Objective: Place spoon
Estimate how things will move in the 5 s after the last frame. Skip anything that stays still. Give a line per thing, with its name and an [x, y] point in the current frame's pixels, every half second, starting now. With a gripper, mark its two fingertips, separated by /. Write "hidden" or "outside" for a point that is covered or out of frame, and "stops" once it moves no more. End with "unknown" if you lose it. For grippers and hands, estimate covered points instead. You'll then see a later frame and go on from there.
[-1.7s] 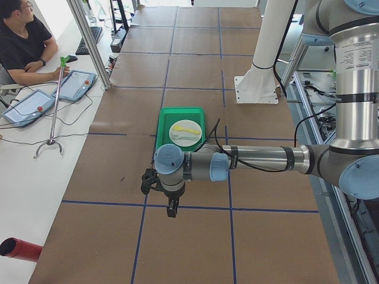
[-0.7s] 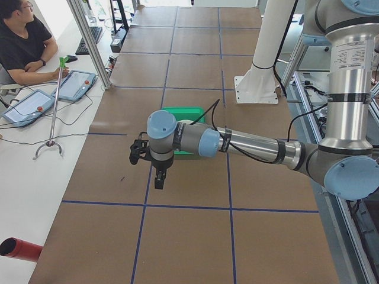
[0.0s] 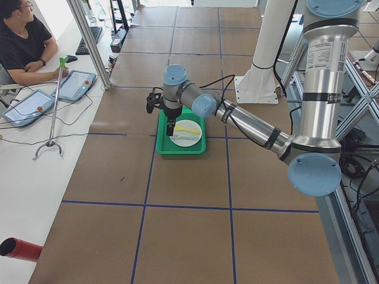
black robot gripper: [169, 136]/[170, 133] [175, 131]/[175, 127] [180, 129]/[180, 125] [182, 133]/[182, 129] [182, 133]/[182, 130] [182, 134]/[182, 130] [183, 134]/[183, 130] [184, 133]/[184, 130] [185, 132]/[185, 130] [185, 131]/[185, 129] [185, 126]/[185, 124]

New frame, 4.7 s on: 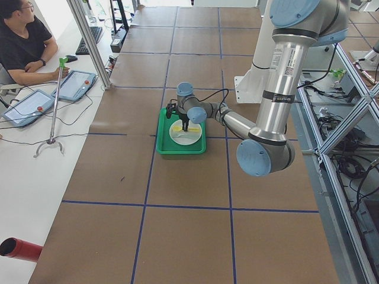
yellow plastic spoon: [186, 129] [184, 121] [183, 113] [182, 107] [181, 113] [184, 115] stops
black robot gripper: [185, 131]/[185, 129] [184, 123]/[184, 121] [183, 115]/[183, 113] [182, 109]/[182, 107] [181, 115]/[181, 113] [184, 117]/[184, 115] [184, 118]/[184, 116] [183, 121]/[183, 116] [179, 115]/[179, 111] [170, 116]/[170, 112] [155, 129]/[153, 125]

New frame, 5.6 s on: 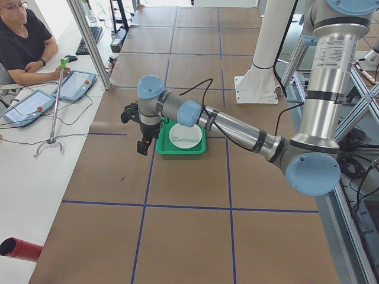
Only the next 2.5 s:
black robot gripper: [144, 155]/[140, 152] [156, 190]/[155, 186] [164, 209]/[164, 205] [168, 215]/[169, 211] stops

